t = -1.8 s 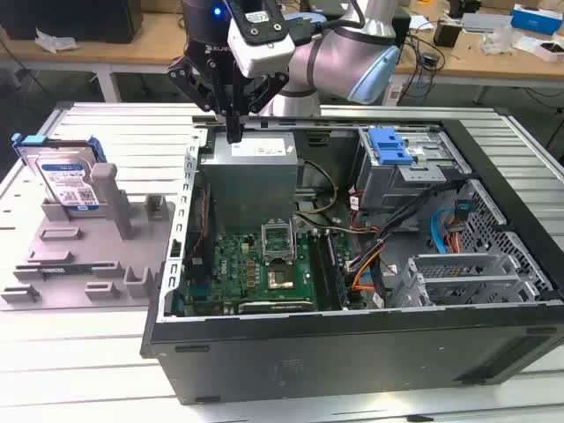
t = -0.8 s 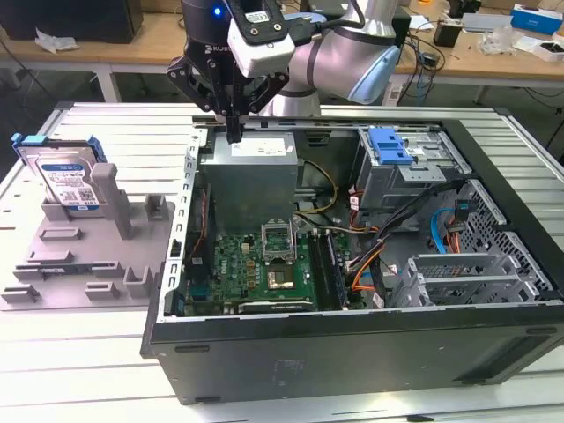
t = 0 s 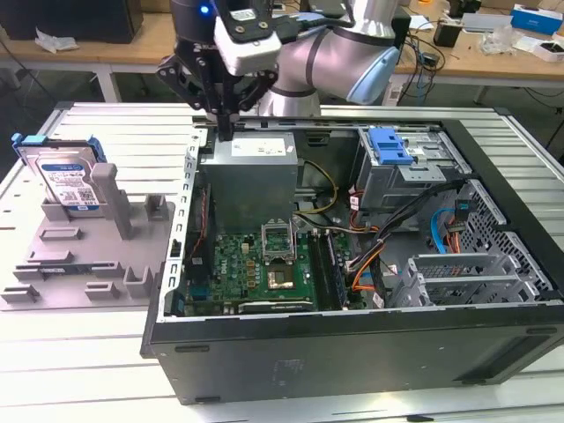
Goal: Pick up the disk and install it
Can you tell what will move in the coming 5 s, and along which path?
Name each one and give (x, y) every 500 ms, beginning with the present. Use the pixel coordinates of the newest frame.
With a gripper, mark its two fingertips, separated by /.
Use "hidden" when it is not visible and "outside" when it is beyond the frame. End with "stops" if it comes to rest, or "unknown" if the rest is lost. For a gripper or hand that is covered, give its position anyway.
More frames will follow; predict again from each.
gripper: (231, 137)/(230, 137) (207, 133)/(207, 133) (188, 133)/(187, 133) (169, 132)/(169, 132) (150, 131)/(150, 131) (132, 131)/(131, 131) (115, 130)/(114, 130) (98, 130)/(97, 130) (81, 129)/(81, 129) (68, 127)/(68, 127) (66, 127)/(66, 127)

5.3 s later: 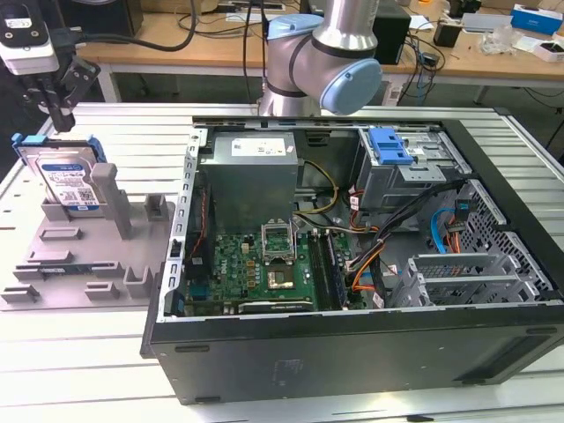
gripper: (66, 127)/(65, 127) (65, 127)/(65, 127) (65, 127)/(65, 127) (66, 127)/(65, 127) (74, 128)/(73, 128) (73, 128)/(73, 128) (73, 129)/(72, 129) (75, 129)/(70, 131) (85, 127)/(59, 133) (89, 125)/(55, 135) (89, 124)/(56, 136)

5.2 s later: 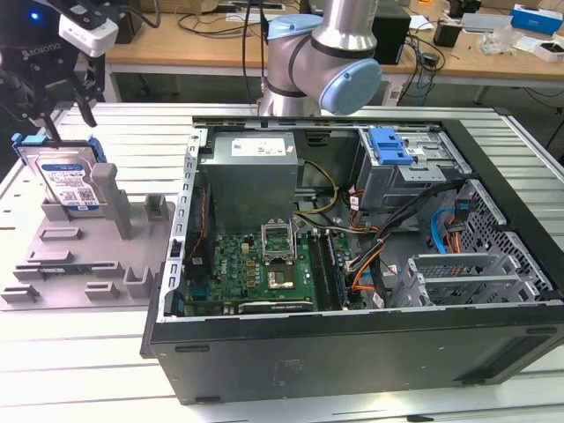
gripper: (89, 124)/(57, 137) (89, 124)/(58, 138) (89, 124)/(61, 140) (88, 124)/(63, 141) (88, 124)/(66, 142) (90, 125)/(70, 143) (90, 125)/(72, 144) (89, 126)/(75, 145) (88, 126)/(76, 145) (92, 123)/(81, 141) (93, 114)/(83, 132)

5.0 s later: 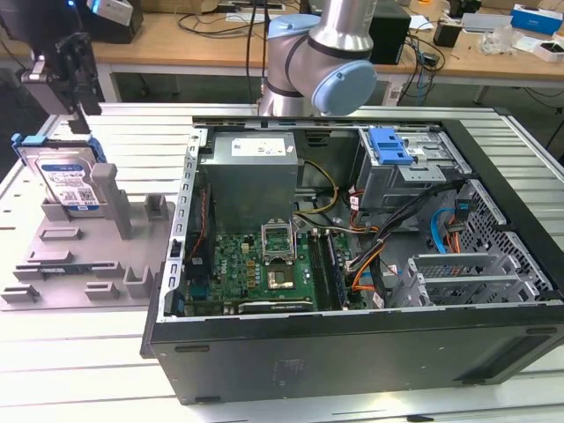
gripper: (93, 114)/(83, 132) (79, 115)/(68, 132) (67, 115)/(55, 133) (55, 118)/(43, 135) (52, 121)/(40, 138) (48, 125)/(36, 143) (44, 130)/(32, 148) (45, 135)/(33, 153) (47, 138)/(36, 157) (49, 141)/(37, 159) (49, 143)/(37, 162)

